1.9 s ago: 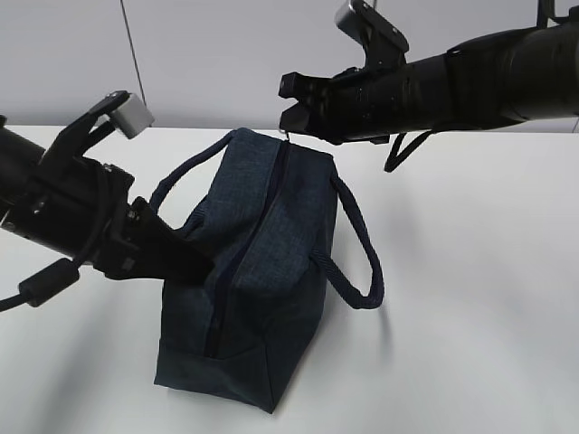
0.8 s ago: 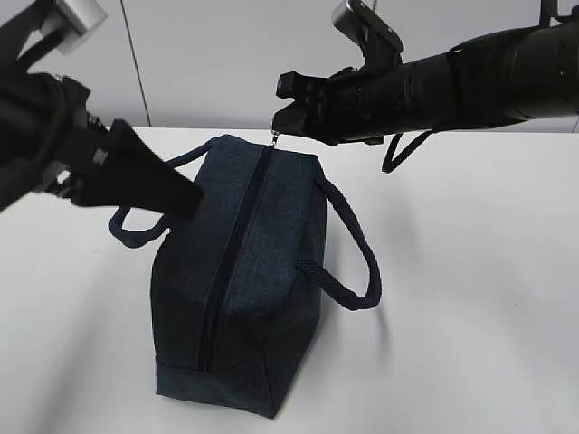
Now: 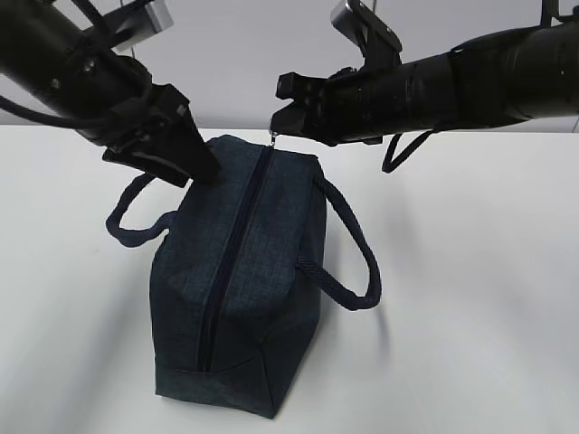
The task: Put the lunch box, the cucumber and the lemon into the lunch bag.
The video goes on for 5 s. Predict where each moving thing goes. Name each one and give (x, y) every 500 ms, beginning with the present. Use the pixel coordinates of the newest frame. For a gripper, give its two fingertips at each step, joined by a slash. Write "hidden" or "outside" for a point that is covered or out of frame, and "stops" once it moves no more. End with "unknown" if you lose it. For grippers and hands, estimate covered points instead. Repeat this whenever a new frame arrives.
dark blue lunch bag: (239, 274) (234, 276) (220, 277) (202, 274) (185, 269) (174, 259) (160, 242) (146, 233) (144, 250) (163, 257) (240, 206)
robot's left gripper: (194, 181)/(217, 179) (205, 196)/(218, 195) (209, 203)/(210, 203) (195, 196)/(195, 196) (183, 179)/(183, 179) (175, 156)/(175, 156) (170, 128)/(170, 128) (162, 112)/(163, 112) (159, 120)/(160, 120) (179, 141)/(179, 141) (241, 91)/(242, 90)
robot's right gripper: (276, 125)/(276, 125) (273, 125)/(273, 125) (272, 125)/(272, 125) (271, 126)/(271, 126) (272, 126)/(272, 126) (272, 123)/(272, 123) (272, 128)/(272, 128) (263, 137)/(263, 137) (281, 113)/(288, 118) (313, 35)/(323, 54) outside

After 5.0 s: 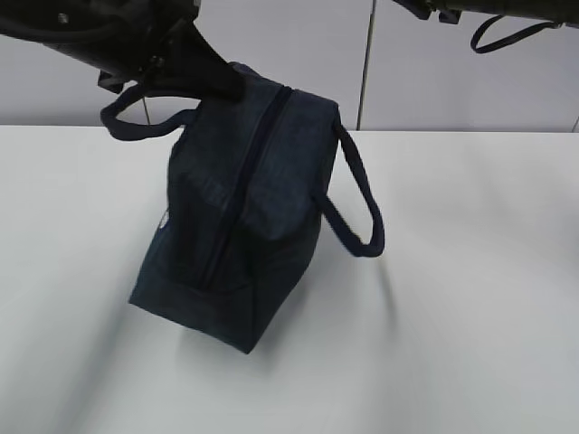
dark blue lunch bag: (240, 206) (246, 200) (248, 195) (239, 195) stops
robot's left gripper: (241, 91)/(242, 90) (254, 91)/(254, 91) (254, 113)/(255, 113) (221, 128)/(240, 115) (176, 129)/(201, 108) (104, 73)/(133, 67) (53, 29)/(82, 30) outside outside stops

